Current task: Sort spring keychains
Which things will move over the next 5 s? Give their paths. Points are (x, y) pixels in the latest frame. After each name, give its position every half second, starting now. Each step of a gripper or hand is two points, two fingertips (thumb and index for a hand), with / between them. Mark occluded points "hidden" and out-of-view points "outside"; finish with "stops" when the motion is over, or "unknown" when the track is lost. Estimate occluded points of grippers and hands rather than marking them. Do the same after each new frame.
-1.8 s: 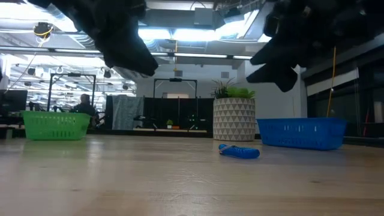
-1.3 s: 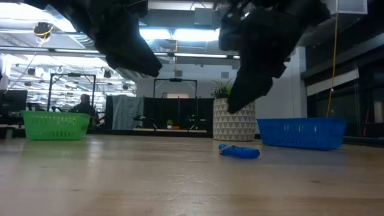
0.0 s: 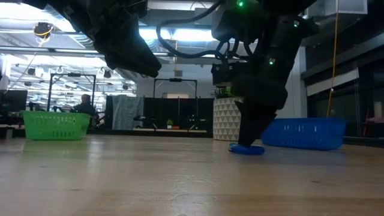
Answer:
blue spring keychain: (247, 149) (246, 149) (237, 128) (237, 94) (259, 66) (270, 67) (288, 96) (302, 119) hidden hidden hidden
human hand: outside outside outside (377, 105)/(378, 100) (369, 115)/(371, 111) (365, 132)/(363, 128) (360, 134)/(356, 132) (355, 136)/(350, 134) stops
robot's right gripper: (238, 148)/(240, 146) (237, 147)/(237, 147) (228, 128)/(228, 128) (224, 80)/(224, 80) (256, 55)/(256, 55) (268, 52)/(268, 52) (291, 78)/(291, 77) (297, 111)/(297, 111) (288, 112)/(294, 110) (289, 116)/(297, 115) (279, 39)/(259, 60)

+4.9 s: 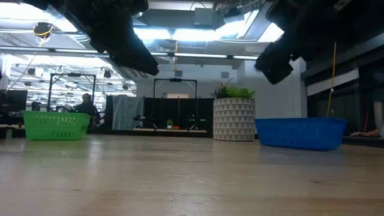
human hand: (355, 136)/(350, 134) (356, 136)/(350, 134) (367, 137)/(362, 136) (374, 138)/(370, 137) (374, 138)/(370, 137) (374, 138)/(370, 137) (374, 138)/(370, 137) (374, 138)/(370, 137) (373, 138)/(368, 136) (362, 136)/(355, 132) (371, 137)/(372, 131)
robot's left gripper: (157, 73)/(156, 67) (157, 72)/(155, 66) (158, 71)/(156, 66) (158, 71)/(157, 66) (149, 63)/(147, 56) (101, 60)/(93, 49) stops
robot's right gripper: (266, 53)/(252, 70) (326, 4)/(295, 26) outside/(345, 6) outside/(349, 30) (360, 22)/(328, 36) stops

